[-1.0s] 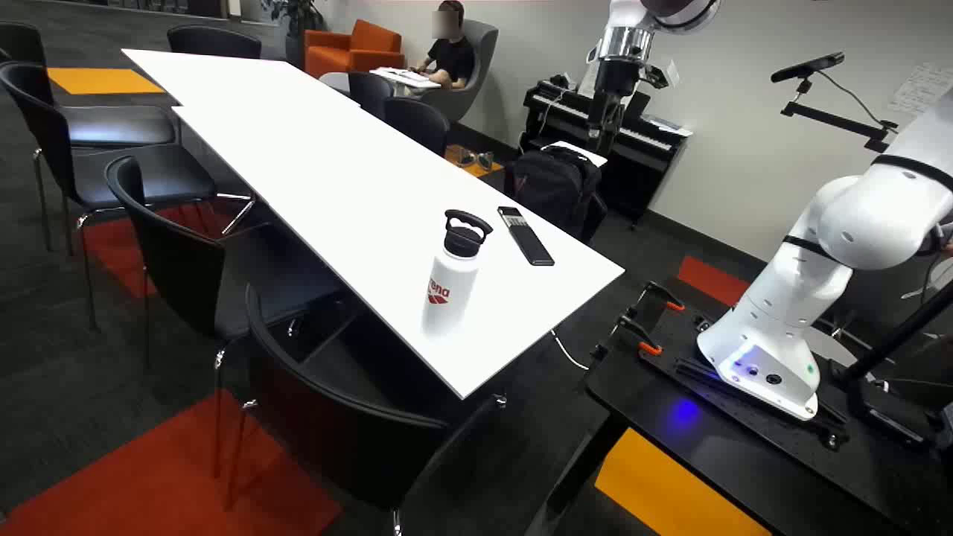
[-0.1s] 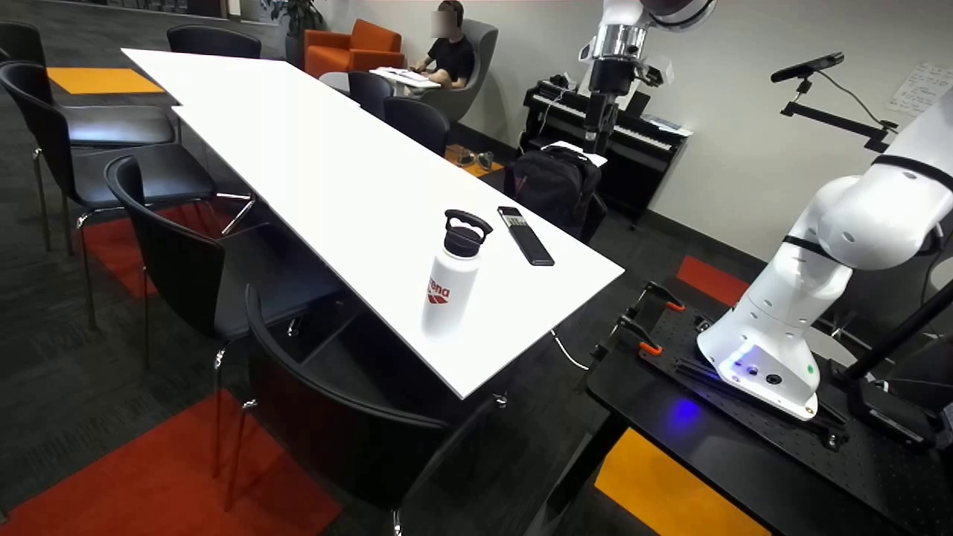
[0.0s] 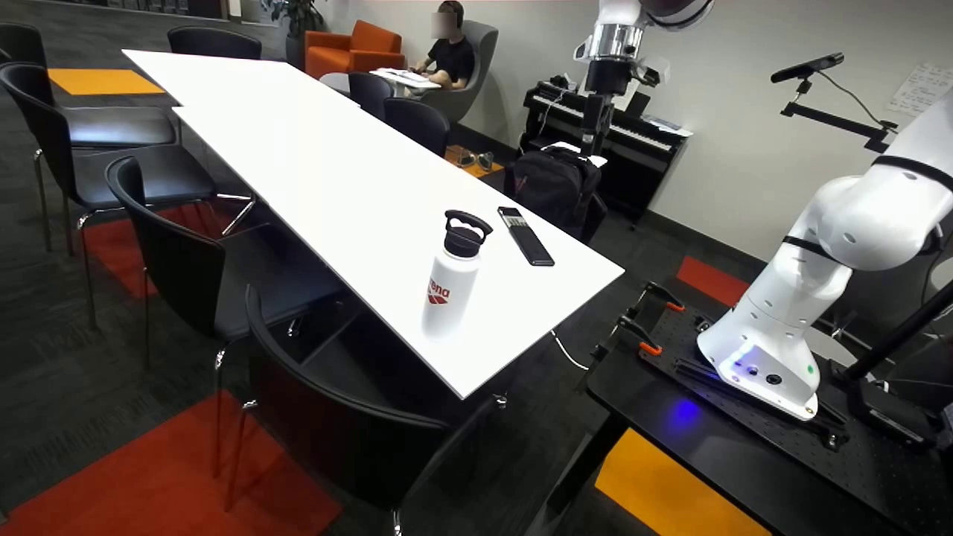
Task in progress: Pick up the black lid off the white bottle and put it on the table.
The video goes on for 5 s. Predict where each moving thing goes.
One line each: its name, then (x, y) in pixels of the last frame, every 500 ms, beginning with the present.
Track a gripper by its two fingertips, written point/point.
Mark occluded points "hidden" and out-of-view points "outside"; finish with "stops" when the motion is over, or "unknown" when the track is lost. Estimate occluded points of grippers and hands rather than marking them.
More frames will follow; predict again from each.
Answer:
black bottle lid: (466, 234) (466, 234) (466, 234) (466, 234) (466, 234) (466, 234) (466, 234) (466, 233) (466, 214) (466, 187) (480, 179)
gripper: (592, 155)/(585, 155) (556, 158)/(556, 172) (554, 159)/(554, 173) (514, 164)/(506, 177) (487, 177)/(470, 192) (480, 197)/(463, 214) (471, 216)/(459, 230) (463, 221)/(460, 225) (463, 212)/(459, 216) (465, 181)/(461, 183) (485, 152)/(480, 153)

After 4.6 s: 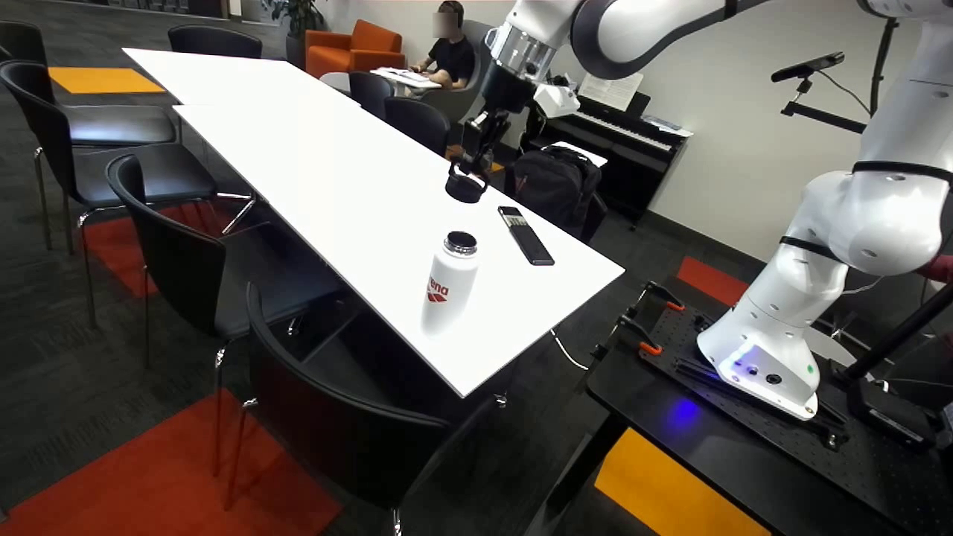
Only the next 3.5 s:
black bottle lid: (466, 182) (484, 179) (491, 192) (486, 220) (484, 234) (484, 240) (490, 252) (491, 252)
gripper: (467, 170)/(463, 172) (489, 154)/(484, 154) (494, 183)/(488, 184) (488, 214)/(483, 214) (486, 226)/(480, 227) (485, 228)/(478, 229) (489, 223)/(467, 225) (495, 195)/(470, 197)

